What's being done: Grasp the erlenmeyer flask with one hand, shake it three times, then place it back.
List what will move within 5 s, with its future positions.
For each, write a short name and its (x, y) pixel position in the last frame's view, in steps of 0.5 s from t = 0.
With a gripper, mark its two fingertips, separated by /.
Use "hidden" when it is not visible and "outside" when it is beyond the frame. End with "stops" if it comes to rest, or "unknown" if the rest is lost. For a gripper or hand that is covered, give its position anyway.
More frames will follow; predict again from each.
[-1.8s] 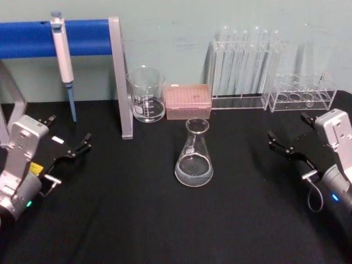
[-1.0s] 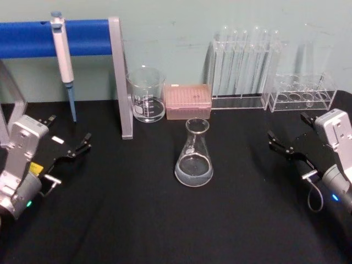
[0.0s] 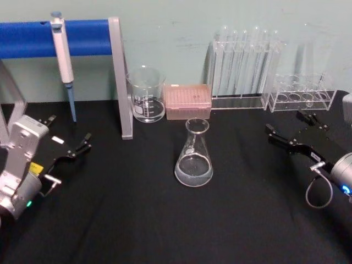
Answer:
glass erlenmeyer flask: (195, 156) (195, 156) (195, 156) (195, 156) (195, 156) (195, 156) (195, 156) (195, 156) (196, 153) (198, 141) (204, 117)
robot's right gripper: (271, 129)/(301, 115) (244, 141)/(270, 124) (216, 152)/(239, 132) (197, 152)/(219, 131) (185, 147)/(207, 126) (178, 143)/(201, 123) (177, 142)/(199, 122) (181, 138)/(195, 125) (183, 136)/(194, 127) (187, 120)/(198, 111) (196, 89)/(207, 80)

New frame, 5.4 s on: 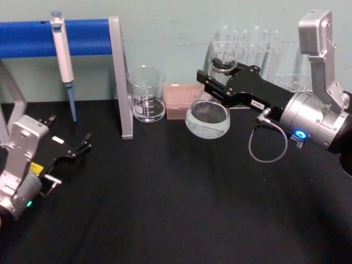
glass erlenmeyer flask: (212, 101) (210, 102) (207, 104) (199, 112) (185, 131) (170, 149) (161, 162) (159, 165) (170, 123) (200, 103) (221, 93)
robot's right gripper: (202, 75)/(215, 65) (201, 77)/(213, 68) (199, 78)/(211, 68) (188, 84)/(199, 74) (168, 101)/(178, 88) (152, 127)/(158, 110) (146, 148)/(149, 129) (144, 148)/(147, 129) (158, 101)/(168, 87) (190, 74)/(203, 65) (217, 65)/(231, 58)

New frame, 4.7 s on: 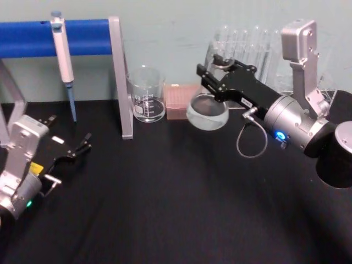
glass erlenmeyer flask: (212, 95) (227, 91) (215, 96) (186, 113) (166, 138) (159, 156) (159, 153) (166, 137) (188, 107) (209, 97) (216, 97)
robot's right gripper: (203, 69)/(217, 61) (220, 65)/(235, 59) (208, 70)/(221, 62) (177, 88)/(188, 77) (153, 118)/(161, 102) (145, 142)/(150, 124) (145, 148)/(149, 129) (152, 115)/(160, 99) (179, 81)/(191, 71) (205, 71)/(219, 64) (212, 71)/(226, 65)

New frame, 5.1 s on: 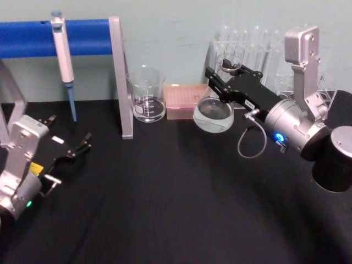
glass erlenmeyer flask: (217, 97) (207, 108) (197, 118) (187, 129) (186, 138) (185, 147) (184, 153) (183, 158) stops
robot's right gripper: (211, 72)/(225, 66) (202, 81)/(216, 74) (186, 96)/(198, 87) (177, 106)/(188, 97) (175, 116)/(185, 106) (174, 126)/(184, 117) (173, 133)/(183, 124) (171, 138)/(181, 129) (170, 140)/(180, 131) (168, 143)/(182, 130) (164, 147)/(186, 126)

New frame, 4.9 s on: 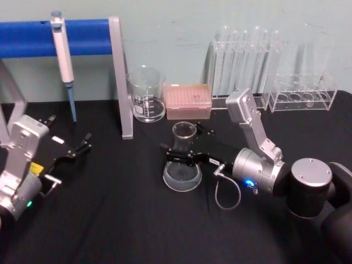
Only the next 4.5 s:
robot's right gripper: (165, 147)/(186, 127) (167, 149)/(189, 128) (186, 158)/(206, 133) (213, 132)/(236, 111) (232, 104)/(261, 93) (230, 122)/(259, 112) (231, 128)/(259, 117) stops

